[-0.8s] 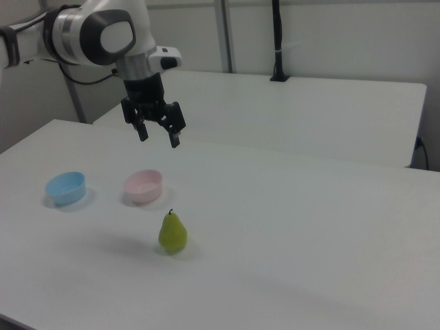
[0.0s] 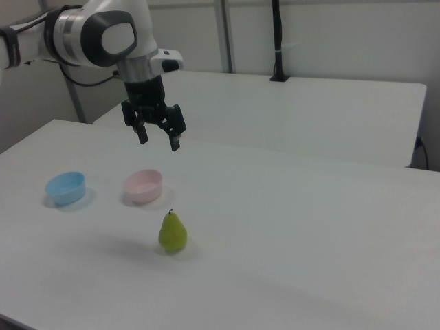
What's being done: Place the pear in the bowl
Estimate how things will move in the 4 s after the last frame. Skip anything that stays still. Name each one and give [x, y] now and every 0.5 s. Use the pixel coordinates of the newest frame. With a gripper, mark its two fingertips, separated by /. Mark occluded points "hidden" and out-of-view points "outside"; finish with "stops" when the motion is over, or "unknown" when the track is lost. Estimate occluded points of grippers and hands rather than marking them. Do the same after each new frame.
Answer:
green pear: [173, 233] [173, 233] [173, 233] [174, 232] [166, 210] [155, 178] [148, 171] [144, 177] [141, 181]
gripper: [176, 149]/[147, 143] [171, 170]/[142, 163] [182, 210]/[153, 208] [187, 232]/[158, 231] [183, 231]/[162, 231] [175, 180]/[155, 177] [148, 173]/[132, 169] [150, 185]/[134, 181] [151, 178]/[130, 171]

